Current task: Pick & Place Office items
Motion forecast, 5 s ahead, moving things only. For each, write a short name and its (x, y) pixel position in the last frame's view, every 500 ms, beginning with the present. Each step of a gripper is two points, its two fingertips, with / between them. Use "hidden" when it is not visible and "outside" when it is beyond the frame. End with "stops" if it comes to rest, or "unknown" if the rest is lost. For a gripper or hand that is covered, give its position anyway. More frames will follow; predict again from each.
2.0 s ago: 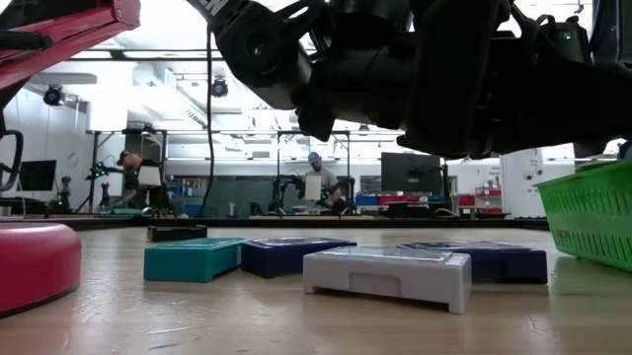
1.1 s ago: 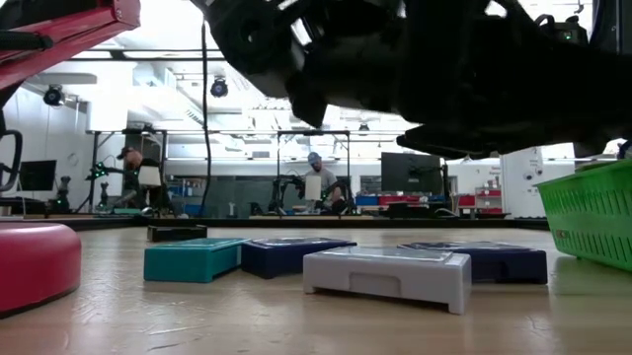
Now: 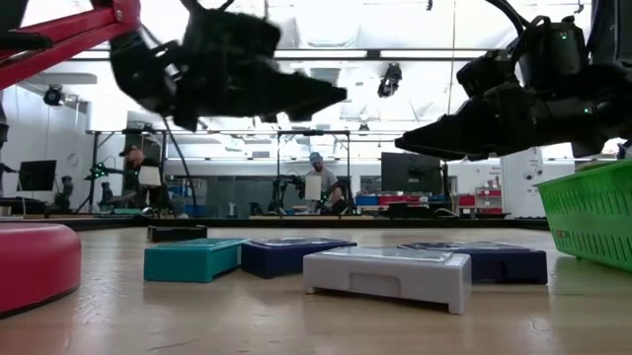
robot's left gripper: (349, 93)/(333, 88) (271, 111)/(268, 109) (231, 117)/(229, 115) (228, 99)/(226, 97) (219, 100)/(217, 99) stops
robot's right gripper: (401, 141)/(394, 146) (402, 146)/(394, 150) (401, 145)/(394, 149) (401, 145)/(394, 149) (401, 145)/(394, 149) (401, 145)/(394, 149) (401, 145)/(394, 149) (401, 145)/(394, 149) (356, 100)/(356, 110) (300, 125)/(303, 127) (264, 162)/(264, 164)

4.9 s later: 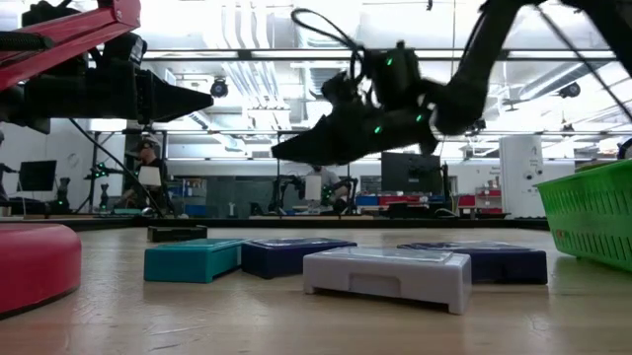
small black case: (177, 234) (177, 234) (177, 234) (171, 234) (166, 235) (167, 234) (174, 227) (219, 227) (273, 231) (318, 232) (363, 233)
robot's left gripper: (216, 103)/(213, 101) (216, 107)/(213, 105) (216, 109)/(213, 108) (216, 111)/(213, 109) (216, 111)/(213, 109) (216, 111)/(213, 109) (216, 111)/(213, 109) (216, 111)/(213, 109) (216, 113)/(213, 111) stops
robot's right gripper: (271, 150)/(272, 154) (232, 201)/(233, 202) (204, 214)/(202, 213) (198, 221)/(197, 218) (198, 226)/(195, 222) (190, 224)/(185, 221) (192, 229)/(189, 226) (238, 232)/(234, 231) (305, 232)/(301, 236) (339, 228)/(337, 232) (393, 222)/(393, 227)

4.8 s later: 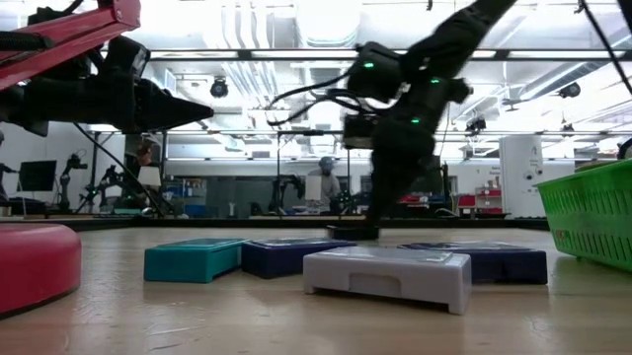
small black case: (354, 233) (377, 233) (391, 234) (391, 234) (391, 234) (389, 234) (396, 222) (438, 175) (535, 97) hidden hidden
robot's right gripper: (366, 223)/(366, 227) (411, 213)/(409, 217) (400, 209)/(403, 209) (401, 221)/(404, 217) (392, 244)/(394, 240) (392, 244)/(394, 241) (394, 240)/(395, 237) (429, 177)/(429, 179) (582, 98)/(558, 114) outside outside

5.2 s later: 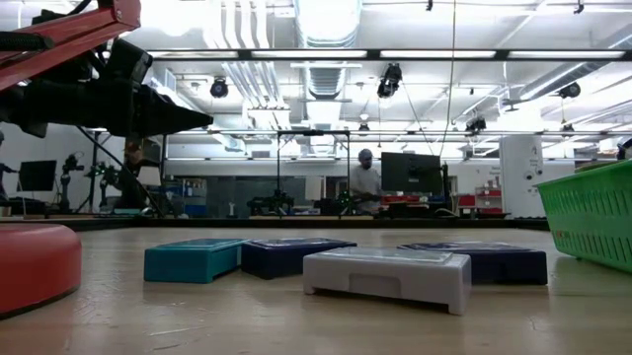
robot's right gripper: outside outside outside outside/(553, 55) (394, 26)/(388, 58) (366, 28)/(358, 70) (352, 102)/(346, 133) (371, 127)/(350, 143) (372, 148)/(348, 157) (347, 182)/(325, 195) (336, 226)/(311, 231)

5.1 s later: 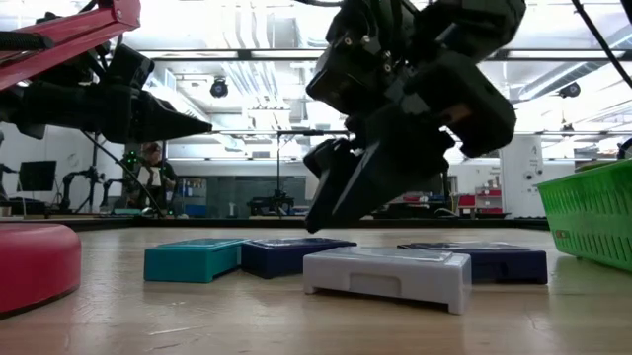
navy blue case: (296, 256) (289, 257) (281, 257) (342, 252) (370, 236) (369, 237) (363, 232) (380, 183) (476, 103) (572, 86) hidden
teal case: (195, 259) (184, 259) (174, 259) stops
robot's right gripper: (337, 222)/(311, 229) (326, 226)/(301, 229) (308, 256)/(285, 257) (371, 242)/(348, 244) (397, 249)/(373, 247) (390, 243)/(370, 242) (381, 242)/(376, 241) (389, 216)/(384, 217) (477, 78)/(475, 82) outside outside

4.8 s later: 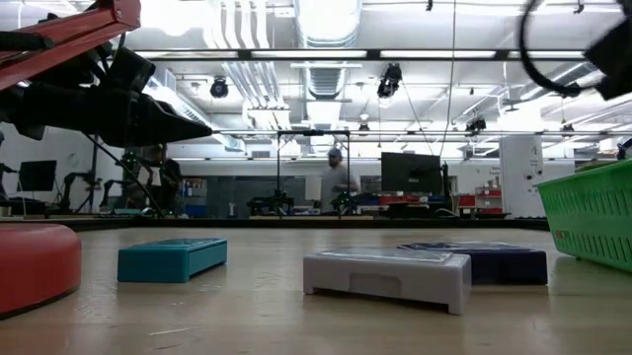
robot's right gripper: outside outside outside outside outside (533, 45)/(503, 59) (446, 60)/(421, 98) (453, 172)/(421, 190) (483, 235)/(439, 232) (489, 256)/(443, 252) (493, 285)/(449, 273)

